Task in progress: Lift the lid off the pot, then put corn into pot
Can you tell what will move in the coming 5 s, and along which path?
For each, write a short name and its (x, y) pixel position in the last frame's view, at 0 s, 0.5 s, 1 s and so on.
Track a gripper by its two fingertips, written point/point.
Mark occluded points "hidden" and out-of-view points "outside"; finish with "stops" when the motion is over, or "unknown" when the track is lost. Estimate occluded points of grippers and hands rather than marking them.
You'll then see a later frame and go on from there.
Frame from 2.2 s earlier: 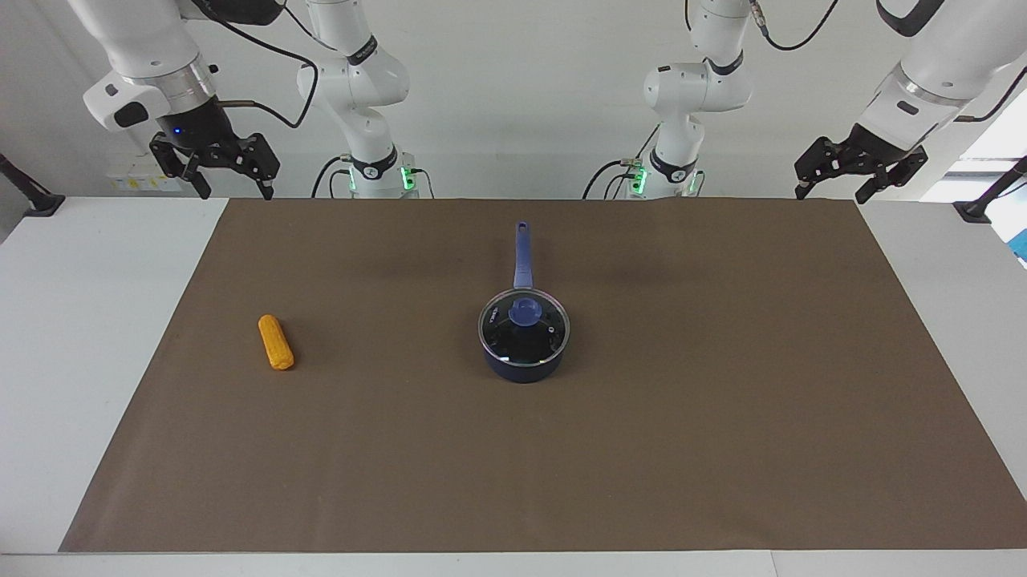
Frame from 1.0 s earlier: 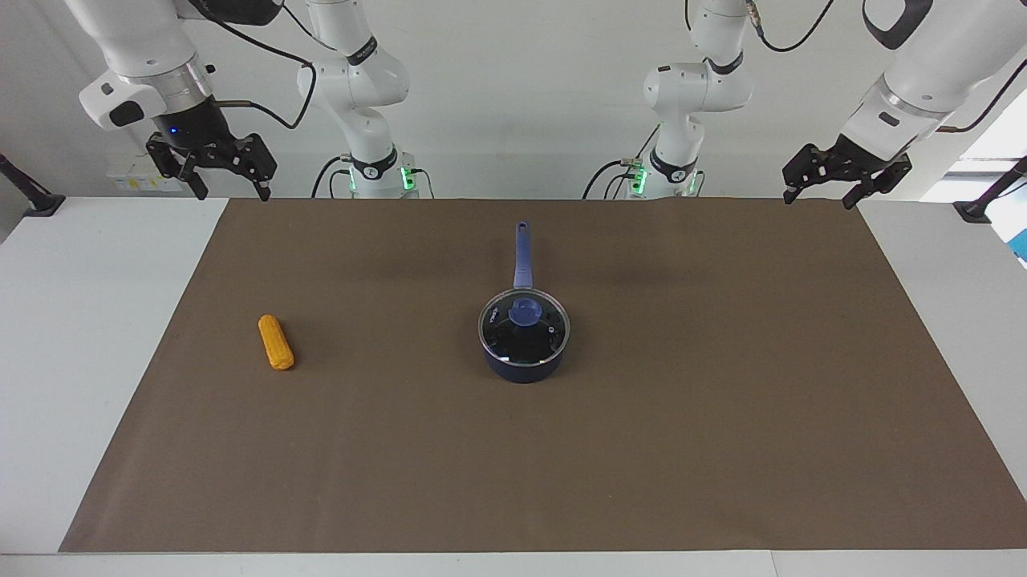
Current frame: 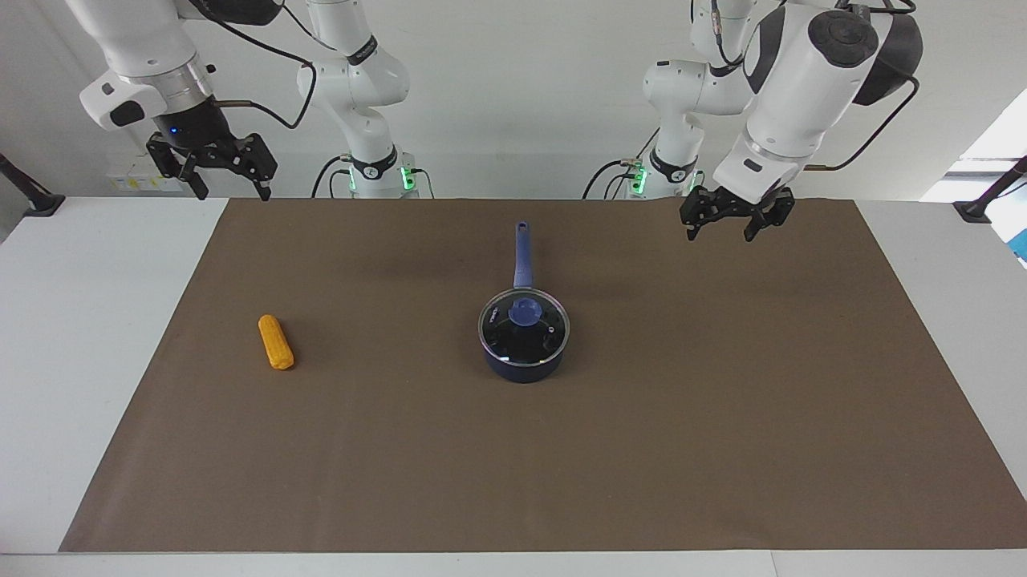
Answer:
yellow corn cob: (276, 341) (276, 341) (276, 341) (276, 341) (276, 342) (277, 347) (272, 339) (269, 297) (283, 260) (369, 254) (447, 281)
glass lid with blue knob: (523, 325) (523, 325) (523, 325) (523, 325) (523, 325) (523, 325) (523, 325) (524, 324) (543, 321) (612, 331) (687, 340)
robot's left gripper: (693, 237)/(746, 237) (633, 261)/(683, 255) (585, 279)/(632, 271) (538, 289)/(584, 284) (512, 293)/(559, 291) (500, 309)/(546, 308) (506, 315)/(542, 314) (509, 316)/(540, 316) (518, 302)/(551, 302) (598, 316)/(633, 311) (699, 340)/(732, 334)
robot's right gripper: (205, 195)/(264, 197) (207, 201)/(266, 199) (224, 270)/(278, 260) (238, 333)/(285, 314) (248, 353)/(290, 330) (272, 350)/(288, 342) (267, 342)/(284, 335) (261, 291)/(280, 285) (269, 256)/(289, 251) (361, 250)/(380, 248) (458, 274)/(477, 274)

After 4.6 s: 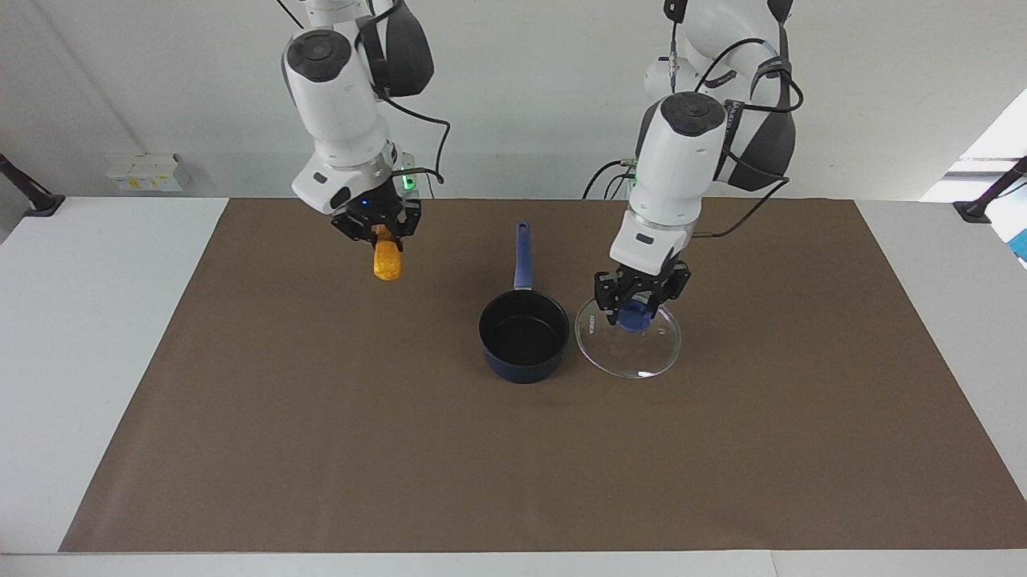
yellow corn cob: (387, 253) (461, 287) (523, 319) (525, 334) stops
glass lid with blue knob: (627, 337) (701, 341) (763, 341) (769, 323) (783, 325) (798, 324) stops
robot's left gripper: (615, 322)/(649, 316) (715, 342)/(748, 337) (757, 328)/(789, 326) (765, 311)/(795, 311) (777, 315)/(807, 316) (795, 313)/(824, 315) (791, 312)/(834, 315) (770, 319)/(816, 321) (765, 290)/(814, 294) (786, 247)/(839, 251) (796, 222)/(851, 226)
robot's right gripper: (379, 250)/(399, 248) (471, 284)/(490, 284) (517, 313)/(535, 314) (514, 327)/(531, 327) (515, 331)/(532, 331) (504, 330)/(542, 330) (469, 310)/(520, 311) (360, 255)/(417, 257) (274, 200)/(333, 205) (211, 176)/(270, 181) (219, 179)/(277, 185)

